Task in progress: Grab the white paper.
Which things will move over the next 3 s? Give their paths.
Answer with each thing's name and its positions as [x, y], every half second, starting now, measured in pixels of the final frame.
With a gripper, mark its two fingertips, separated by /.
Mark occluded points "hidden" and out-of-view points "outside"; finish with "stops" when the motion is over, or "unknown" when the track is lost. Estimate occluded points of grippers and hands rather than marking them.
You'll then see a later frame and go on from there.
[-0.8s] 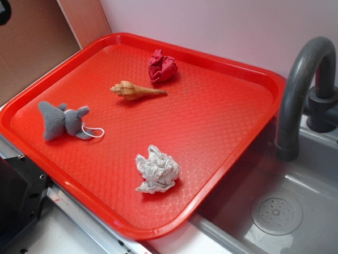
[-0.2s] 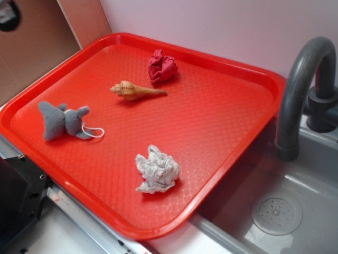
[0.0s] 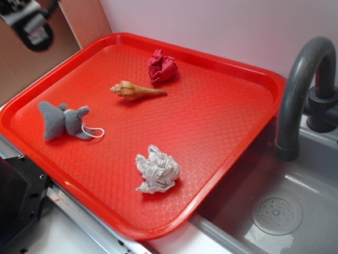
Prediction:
crumpled white paper: [158, 170] [158, 170] [157, 171] [156, 172] [155, 173] [138, 123] [122, 72]
robot's right gripper: [24, 20]/[44, 39] [109, 90]/[125, 120] [144, 133]/[163, 165] [155, 156]/[172, 190] [156, 161]/[169, 183] [152, 149]/[160, 160] [121, 69]/[133, 75]

